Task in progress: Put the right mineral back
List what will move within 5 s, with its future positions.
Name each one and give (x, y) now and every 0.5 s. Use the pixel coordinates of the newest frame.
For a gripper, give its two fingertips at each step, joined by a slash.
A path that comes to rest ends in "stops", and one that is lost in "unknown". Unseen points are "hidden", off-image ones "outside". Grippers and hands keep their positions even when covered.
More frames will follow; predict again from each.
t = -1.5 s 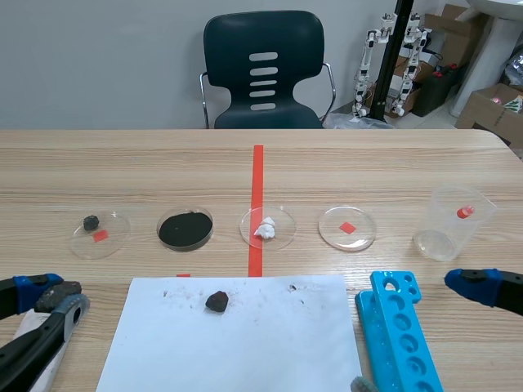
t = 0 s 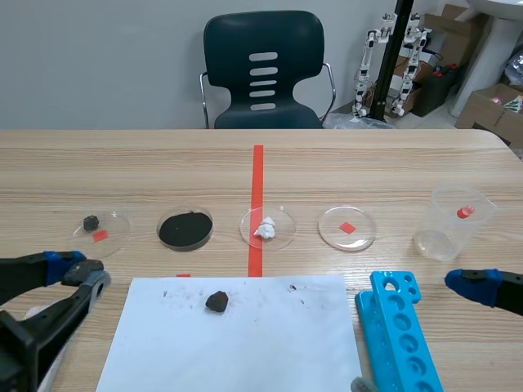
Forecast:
dark gray mineral: (83, 273) (175, 248) (232, 261) (265, 286) (294, 292) (308, 285) (307, 292) (304, 297) (307, 302) stops
robot's left gripper: (86, 270)/(97, 278) (184, 250)/(194, 258) (233, 256)/(243, 262) (267, 281)/(276, 287) (296, 290)/(304, 296) (312, 282)/(321, 287) (306, 289)/(314, 294) (304, 294)/(312, 298) (302, 299)/(314, 306) (286, 285)/(336, 313) (287, 277)/(341, 312)

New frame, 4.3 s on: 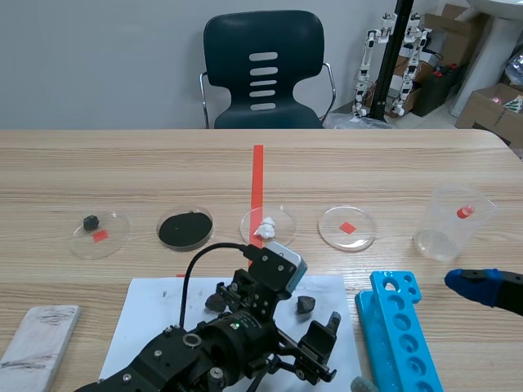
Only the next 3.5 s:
robot's left gripper: (291, 290)/(332, 314) (290, 280)/(342, 313) (269, 278)/(323, 320) (265, 282)/(319, 325) stops

